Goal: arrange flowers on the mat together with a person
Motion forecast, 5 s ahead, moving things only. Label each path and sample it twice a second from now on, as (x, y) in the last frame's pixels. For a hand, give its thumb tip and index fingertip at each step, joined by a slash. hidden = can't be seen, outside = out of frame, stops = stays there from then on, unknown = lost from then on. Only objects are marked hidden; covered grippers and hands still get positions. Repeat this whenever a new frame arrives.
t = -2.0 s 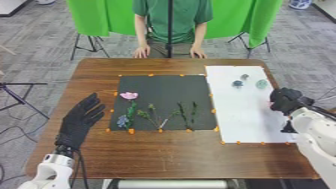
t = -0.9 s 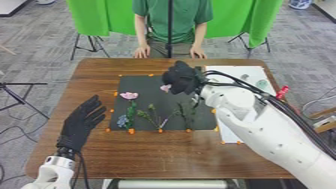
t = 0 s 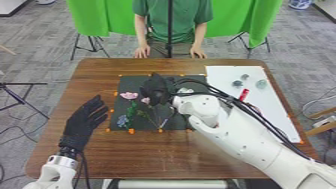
dark blue flower: (238, 83) (238, 83) (238, 83) hidden (238, 83) (238, 83) (238, 83) hidden hidden (163, 109) (163, 108)
left robot hand: (107, 115)/(108, 108) (107, 115)/(108, 108) (107, 115)/(108, 108) (106, 115)/(107, 108) (101, 116)/(101, 108) (97, 116)/(97, 108) (97, 116)/(97, 108) (98, 116)/(98, 108) (99, 116)/(99, 108) (100, 116)/(100, 109) (101, 116)/(102, 109)
right robot hand: (150, 103)/(144, 96) (149, 103)/(142, 93) (149, 102)/(141, 90) (159, 80)/(153, 68) (219, 75)/(215, 66) (253, 89)/(252, 82) (251, 104)/(251, 96) (250, 104)/(250, 97) (247, 104)/(247, 97) (244, 104)/(244, 97) (241, 103)/(240, 97)
human hand on the left: (149, 55)/(145, 58) (149, 55)/(145, 58) (149, 55)/(145, 58) (149, 55)/(145, 58) (146, 54)/(143, 57) (127, 46)/(123, 50) (214, 77)/(219, 72) (230, 80)/(235, 75) (196, 93)/(202, 91) (159, 94)/(164, 94) (141, 42)/(139, 46)

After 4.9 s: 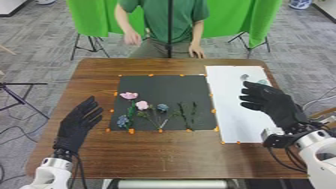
light teal flower: (261, 84) hidden hidden hidden (261, 84) (261, 84) (261, 84) (258, 84) (239, 87) (212, 92) (189, 97)
right robot hand: (240, 104)/(239, 98) (243, 101)/(241, 95) (249, 98)/(248, 89) (259, 96)/(260, 78) (264, 91)/(266, 70) (262, 86)/(265, 71) (261, 87)/(262, 76) (258, 88)/(257, 79) (241, 91)/(238, 82) (214, 95)/(210, 86) (193, 99)/(187, 90)
human hand on the left: (140, 41)/(138, 45) (146, 46)/(143, 49) (149, 49)/(146, 52) stops

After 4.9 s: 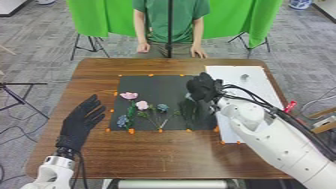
small grey-blue flower: (245, 77) (245, 77) (245, 77) (245, 77) (245, 77) (245, 77) (245, 77) hidden hidden hidden (201, 110)
left robot hand: (104, 115)/(104, 107) (104, 115)/(105, 107) (104, 115)/(104, 107) (104, 114)/(104, 106) (103, 112)/(104, 104) (110, 111)/(110, 103) (110, 112)/(110, 104) (109, 112)/(109, 104) (107, 111)/(107, 104) (105, 112)/(105, 104) (104, 112)/(104, 104)
right robot hand: (193, 99)/(188, 89) (190, 102)/(185, 92) (192, 101)/(181, 87) (221, 91)/(215, 82) (250, 81)/(248, 77) (253, 98)/(253, 93) (251, 98)/(250, 93) (249, 99)/(249, 94) (247, 99)/(246, 94) (245, 98)/(243, 93) (242, 98)/(241, 93)
human hand on the left: (149, 49)/(146, 52) (149, 49)/(146, 52) (149, 49)/(146, 52) (155, 49)/(153, 51) (162, 48)/(160, 51) (249, 56)/(256, 54) (248, 78)/(255, 77) (235, 86)/(240, 85) (227, 77)/(233, 75) (225, 56)/(231, 53) (202, 44)/(205, 43)

